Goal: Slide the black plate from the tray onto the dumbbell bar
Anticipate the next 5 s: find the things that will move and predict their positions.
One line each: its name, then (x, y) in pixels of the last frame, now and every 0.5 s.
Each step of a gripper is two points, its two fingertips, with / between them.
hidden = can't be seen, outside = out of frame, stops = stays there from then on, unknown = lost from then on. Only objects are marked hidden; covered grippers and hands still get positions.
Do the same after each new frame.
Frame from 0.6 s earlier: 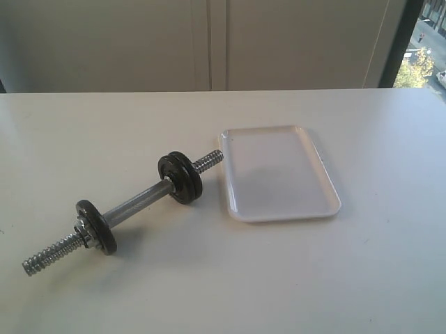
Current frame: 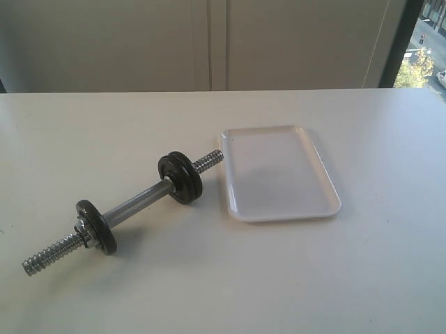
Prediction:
robot's right gripper: outside (443, 259)/(443, 259) outside outside outside outside outside stops

